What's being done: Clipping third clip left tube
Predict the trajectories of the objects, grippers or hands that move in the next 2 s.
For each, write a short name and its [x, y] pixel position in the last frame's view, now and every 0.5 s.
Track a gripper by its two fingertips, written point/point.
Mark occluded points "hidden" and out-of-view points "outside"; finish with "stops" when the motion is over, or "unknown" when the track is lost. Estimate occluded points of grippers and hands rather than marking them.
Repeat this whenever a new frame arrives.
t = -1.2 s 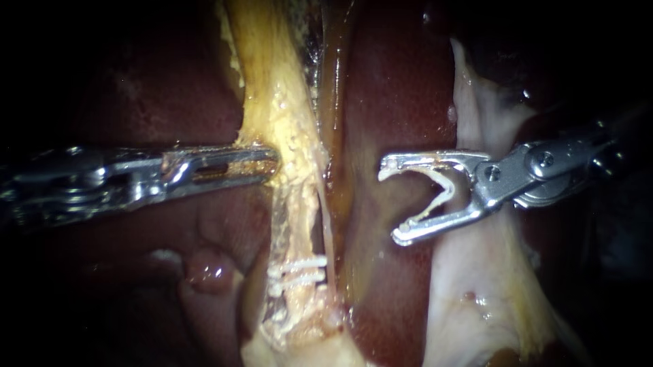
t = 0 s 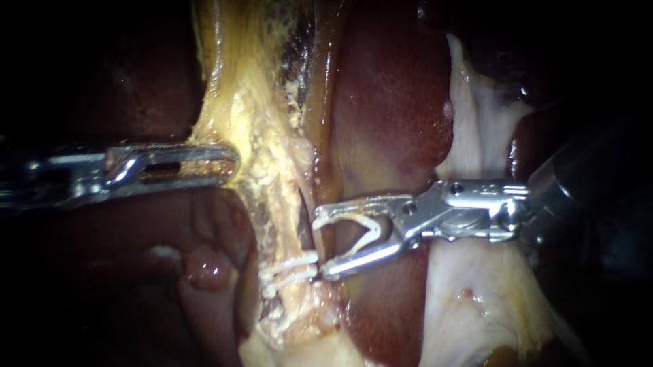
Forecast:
white surgical clip: [352, 238] [323, 238] [304, 239] [294, 252] [280, 247]
right gripper: [314, 212]/[321, 274] [288, 216]/[296, 270] [273, 222]/[280, 271] [266, 238]/[275, 285] [247, 238]/[258, 275]

